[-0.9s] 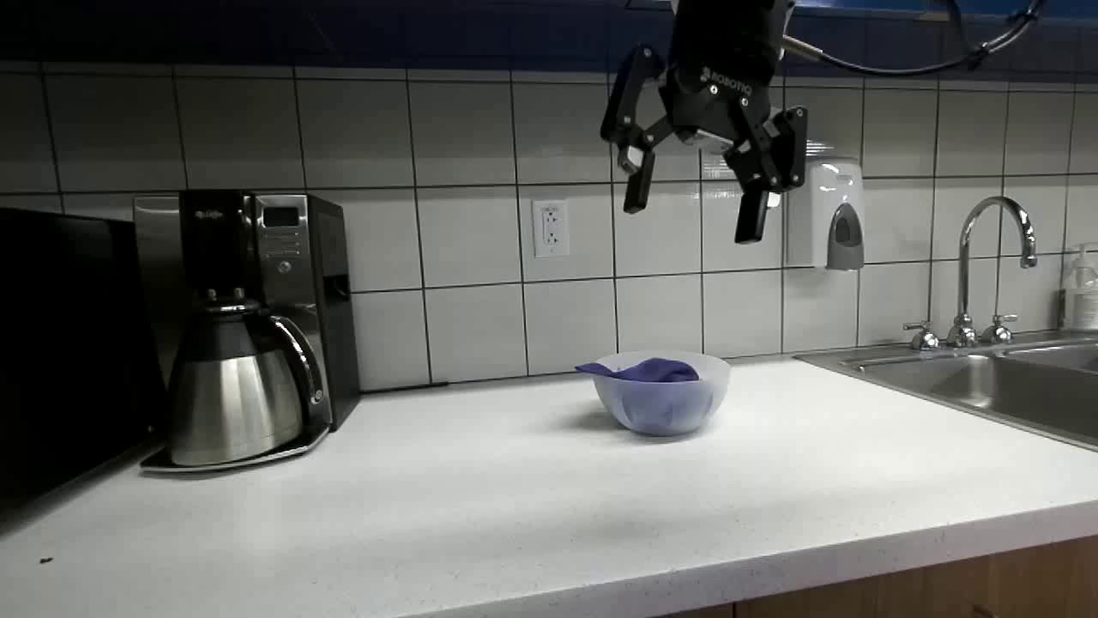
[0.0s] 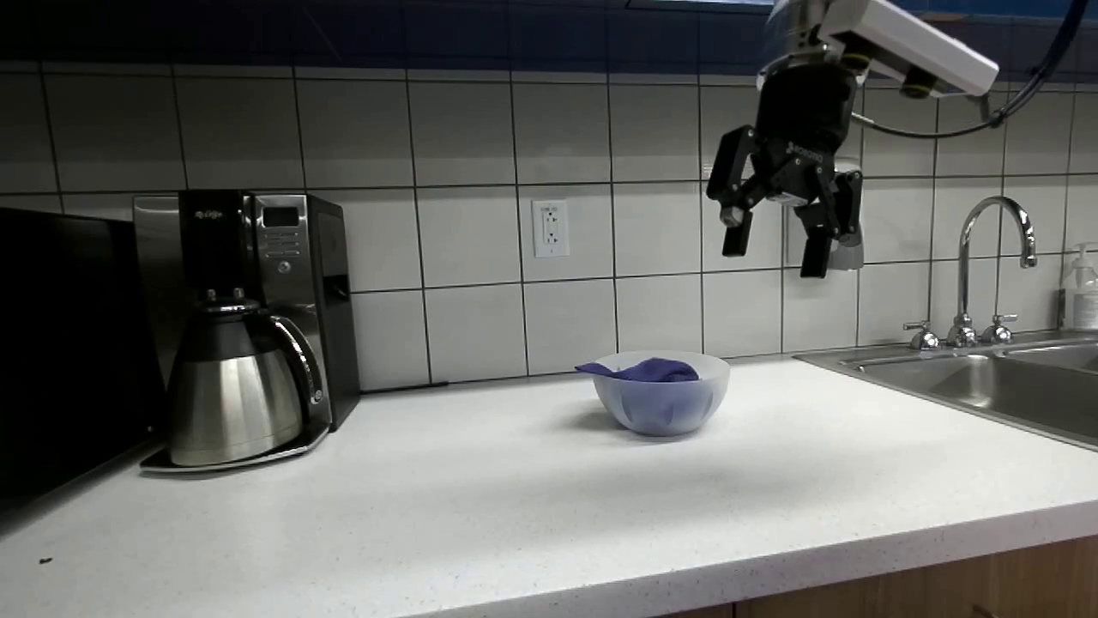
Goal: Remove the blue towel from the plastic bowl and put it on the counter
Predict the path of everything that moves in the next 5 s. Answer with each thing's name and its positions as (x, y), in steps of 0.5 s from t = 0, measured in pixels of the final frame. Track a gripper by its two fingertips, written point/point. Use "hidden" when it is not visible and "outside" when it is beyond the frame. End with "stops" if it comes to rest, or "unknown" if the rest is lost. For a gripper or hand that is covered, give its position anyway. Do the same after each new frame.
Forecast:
blue towel: (657, 391) (657, 391) (657, 391) (657, 391) (657, 391) (657, 391) (657, 391) (656, 390) (655, 388) (658, 378) (680, 337)
gripper: (808, 277)/(739, 257) (772, 312)/(712, 304) (737, 325)/(681, 322) (709, 346)/(653, 342) (692, 362)/(635, 356) (695, 376)/(637, 372) (691, 392)/(634, 389) (685, 397)/(638, 395) (670, 403)/(656, 402) (659, 372)/(655, 372) (667, 316)/(662, 316)

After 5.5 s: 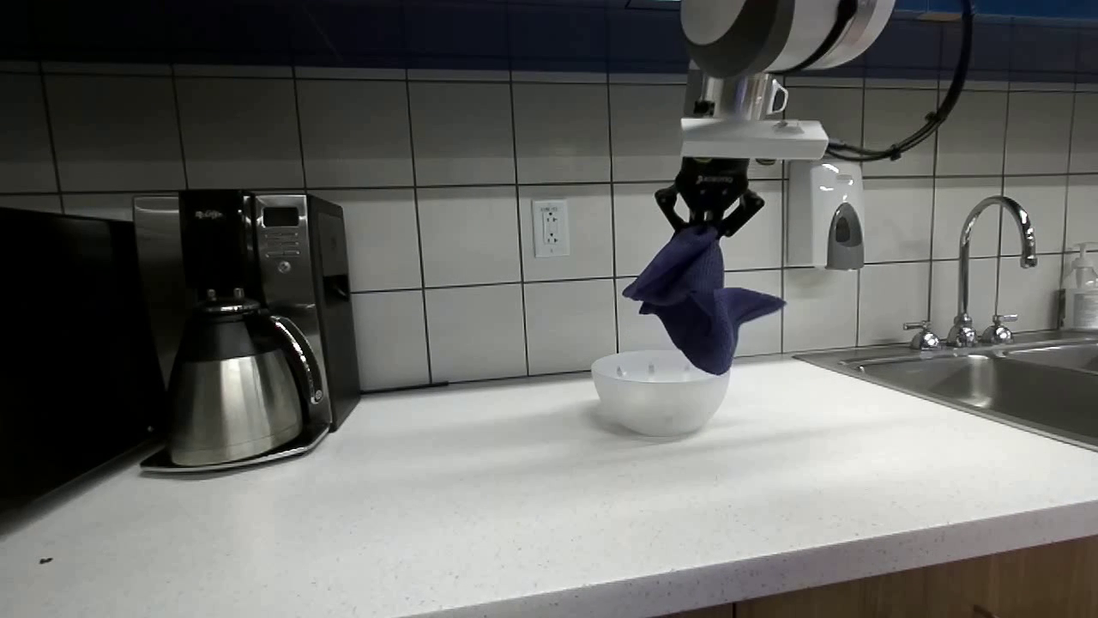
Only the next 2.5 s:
blue towel: (700, 299) (757, 267) (871, 283) (930, 346) (937, 397) (938, 424)
gripper: (699, 263)/(695, 263) (769, 210)/(764, 210) (872, 222)/(866, 223) (933, 288)/(927, 288) (943, 350)/(936, 350) (949, 377)/(915, 375)

